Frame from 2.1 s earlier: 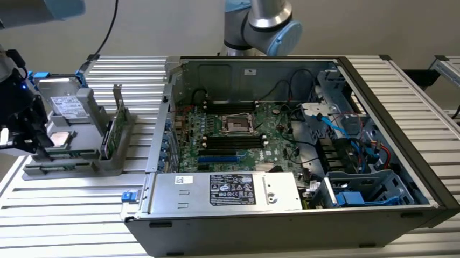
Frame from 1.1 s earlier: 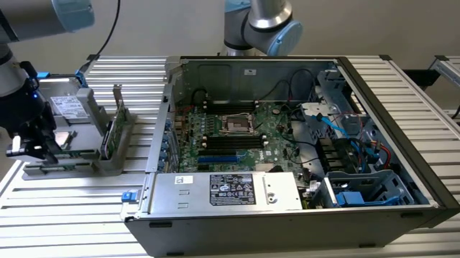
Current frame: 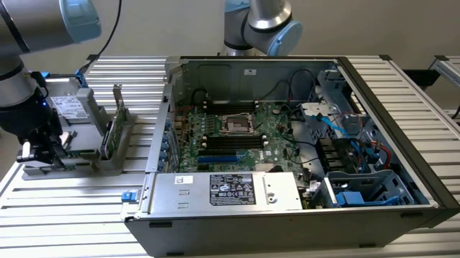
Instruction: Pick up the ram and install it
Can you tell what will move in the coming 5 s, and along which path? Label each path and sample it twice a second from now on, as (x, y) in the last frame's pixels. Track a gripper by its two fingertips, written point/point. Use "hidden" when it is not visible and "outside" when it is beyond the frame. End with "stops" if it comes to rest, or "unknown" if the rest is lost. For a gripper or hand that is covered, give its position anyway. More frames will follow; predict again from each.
gripper: (61, 157)/(58, 167) (63, 158)/(61, 168) (65, 160)/(62, 170) (67, 160)/(64, 170) (67, 161)/(65, 171) stops

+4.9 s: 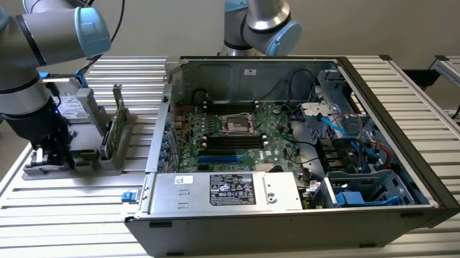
green RAM stick: (58, 168) (58, 168) (58, 168) (58, 168) (58, 168) (58, 167) (58, 166) (56, 164) (53, 162) (50, 158) (46, 155)
gripper: (68, 164)/(67, 168) (68, 165)/(67, 168) (67, 166)/(67, 167) (67, 166)/(67, 167) (67, 165)/(67, 167) (67, 165)/(66, 166) (65, 163)/(65, 165) (64, 161)/(64, 163) (63, 160)/(62, 161) (60, 157)/(60, 158) (57, 153)/(57, 154)

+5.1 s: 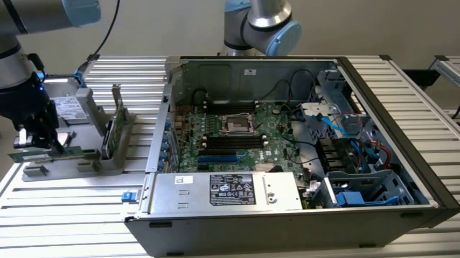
green RAM stick: (45, 154) (42, 149) (38, 144) (34, 139) (34, 134) (36, 130) (41, 126) (48, 122) (54, 118) (63, 113) (73, 109)
gripper: (57, 152)/(56, 153) (53, 147)/(53, 149) (49, 142)/(49, 143) (46, 136)/(46, 138) (45, 131)/(45, 133) (48, 127)/(47, 129) (53, 123)/(53, 125) (60, 119)/(60, 120) (67, 115)/(67, 116) (75, 110)/(75, 112) (86, 106)/(86, 108)

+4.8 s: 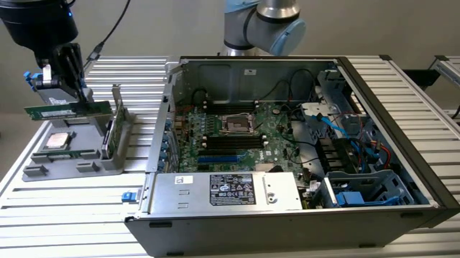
green RAM stick: (68, 110) (80, 106) (92, 103) (104, 100) (116, 97) (129, 95) (139, 94) (149, 93) (158, 92) (170, 92) (177, 91)
gripper: (82, 108)/(81, 109) (93, 104)/(93, 105) (106, 100)/(106, 101) (118, 96)/(118, 98) (131, 94)/(131, 95) (142, 92)/(142, 93) (152, 90)/(152, 92) (162, 90)/(162, 92) (173, 90)/(174, 91) (182, 89)/(183, 90) (189, 88)/(190, 89)

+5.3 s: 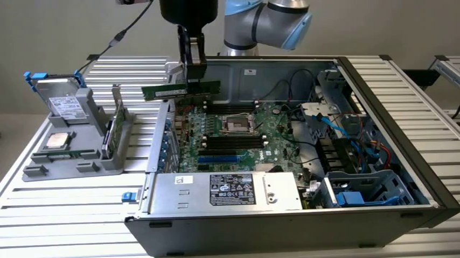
green RAM stick: (181, 90) (189, 90) (196, 90) (200, 89) (206, 89) (217, 89) (229, 88) (233, 90) (236, 92) (239, 95) (240, 97)
gripper: (193, 87)/(194, 89) (202, 87)/(202, 88) (208, 86)/(208, 88) (211, 86)/(211, 88) (217, 86)/(218, 88) (229, 86)/(229, 87) (239, 85)/(240, 87) (244, 86)/(244, 88) (246, 89)/(247, 90) (249, 92)/(249, 93) (250, 95)/(250, 96)

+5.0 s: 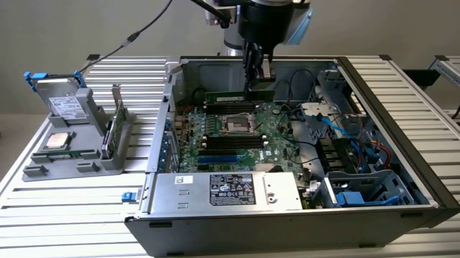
green RAM stick: (240, 97) (240, 97) (239, 99) (239, 101) (239, 103) (239, 103) stops
gripper: (250, 95)/(250, 96) (249, 95)/(249, 97) (249, 97)/(249, 98) (249, 99)/(249, 100) (249, 101)/(249, 102) stops

